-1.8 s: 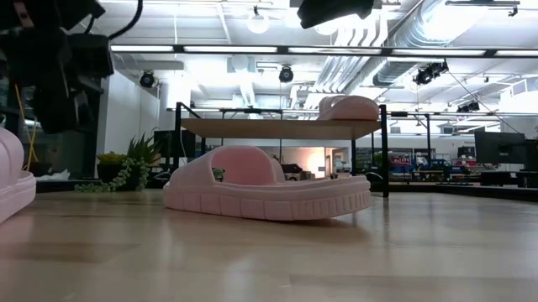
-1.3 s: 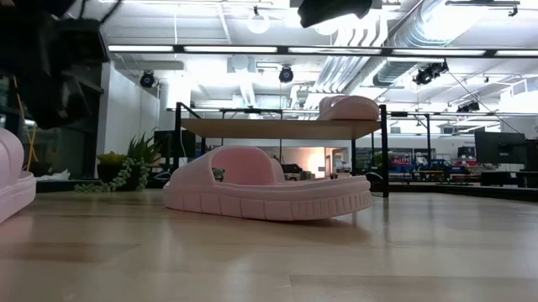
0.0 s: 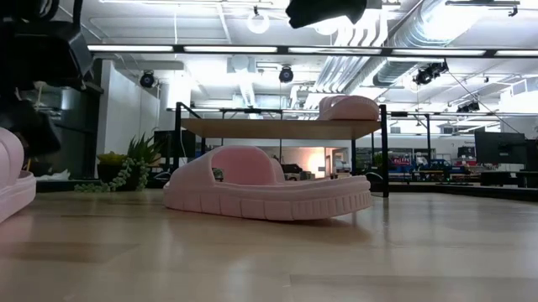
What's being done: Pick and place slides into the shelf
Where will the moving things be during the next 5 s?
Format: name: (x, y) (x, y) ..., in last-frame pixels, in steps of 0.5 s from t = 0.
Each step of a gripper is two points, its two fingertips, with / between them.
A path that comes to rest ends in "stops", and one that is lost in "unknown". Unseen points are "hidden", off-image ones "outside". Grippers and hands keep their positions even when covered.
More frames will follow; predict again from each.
pink slide sandal: (3, 179) (3, 179) (3, 179) (6, 149) (10, 115) (21, 82) (63, 50) (161, 28) (177, 12) (177, 7) (174, 7)
robot's left gripper: outside outside outside outside outside (1, 34)/outside (83, 23)/(82, 22) (166, 17)/(165, 15) outside outside outside
robot's right gripper: (292, 16)/(294, 24) (292, 11)/(294, 20) (292, 11)/(294, 20) (291, 12)/(294, 21) (291, 12)/(294, 21) outside outside outside outside outside outside

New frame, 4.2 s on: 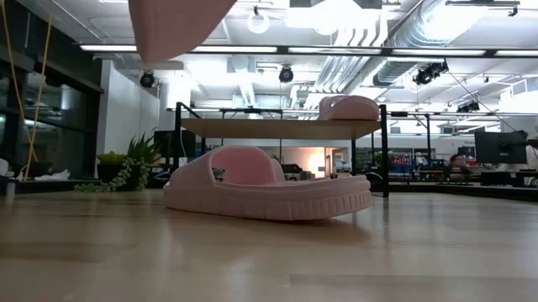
pink slide sandal: (178, 7) (177, 7) (175, 6) (176, 4) (175, 5) (172, 5) (170, 6) (172, 10) (181, 16) (192, 19) (216, 24)
robot's left gripper: outside outside outside outside outside outside outside outside outside outside (224, 14)/outside

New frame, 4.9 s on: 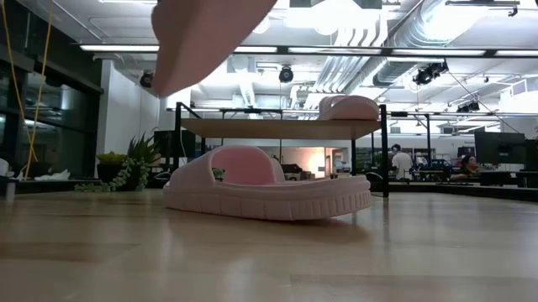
pink slide sandal: (210, 23) (240, 24) (269, 25) (297, 26) (322, 19) (331, 3) (303, 2) (306, 14) (312, 36) (312, 53) (299, 70)
robot's left gripper: (226, 11)/outside (192, 3)/outside outside outside outside outside outside outside outside stops
robot's right gripper: outside outside outside (313, 13)/(313, 13) outside outside outside outside (325, 31)/(325, 31) (328, 37)/(328, 37) (314, 57)/(314, 57)

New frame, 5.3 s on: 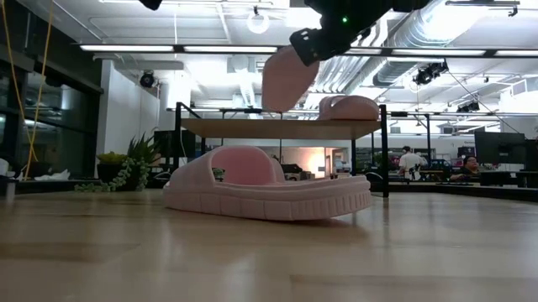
pink slide sandal: (291, 77) (295, 86) (299, 96) (303, 103) (305, 103) (306, 105) (306, 106) (306, 107) (306, 105) (305, 104) (311, 104)
robot's right gripper: (306, 60)/(306, 60) (308, 67)/(308, 67) (315, 90)/(315, 90) (319, 88)/(319, 88) (317, 89)/(317, 89) (321, 94)/(321, 94) (319, 97)/(320, 96) (318, 98)/(325, 92) (318, 89)/(325, 83) (314, 98)/(321, 94) (328, 93)/(335, 90)

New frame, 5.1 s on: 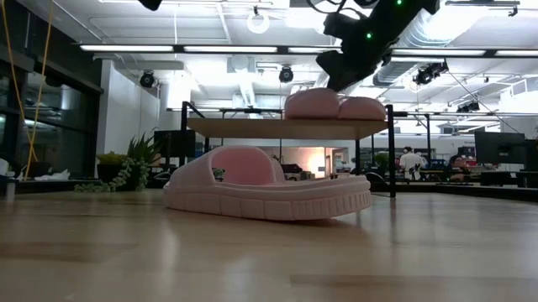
robot's left gripper: outside outside outside outside outside (176, 13)/outside (180, 48)/(169, 31) (180, 60)/(169, 43) (174, 66)/(163, 50) (175, 108)/(163, 99) (180, 104)/(169, 94)
robot's right gripper: (327, 94)/(334, 91) (326, 95)/(332, 92) (328, 79)/(334, 78) (324, 72)/(329, 73) (316, 55)/(319, 61) (315, 55)/(317, 62) (319, 54)/(320, 62) (324, 61)/(324, 69) (327, 95)/(325, 99) (323, 91)/(322, 96) (325, 92)/(322, 95)

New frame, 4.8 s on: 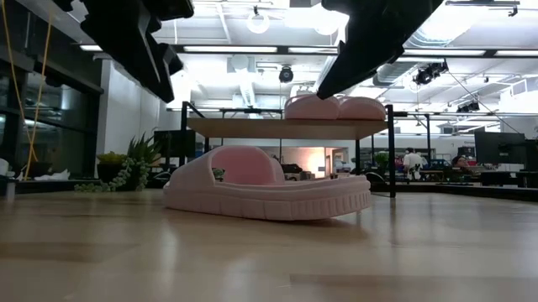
pink slide sandal: (265, 188) (265, 188) (265, 188) (265, 188) (265, 188) (266, 187) (268, 185) (270, 183) (285, 141) (308, 88) (325, 38)
robot's left gripper: (178, 105)/(167, 95) (180, 103)/(169, 93) (180, 103)/(169, 93) (181, 103)/(170, 92) (181, 101)/(170, 90) (184, 99)/(173, 86) (184, 98)/(173, 86) (189, 95)/(178, 82) (202, 83)/(189, 71) (215, 68)/(198, 59) (220, 2)/(198, 6)
robot's right gripper: (325, 91)/(323, 96) (325, 114)/(322, 114) (290, 117)/(288, 114) (282, 142)/(280, 136) (268, 148)/(266, 145) (257, 164)/(256, 157) (258, 163)/(258, 159) (258, 160)/(258, 160) (267, 132)/(267, 132) (287, 78)/(287, 78) (291, 37)/(291, 37)

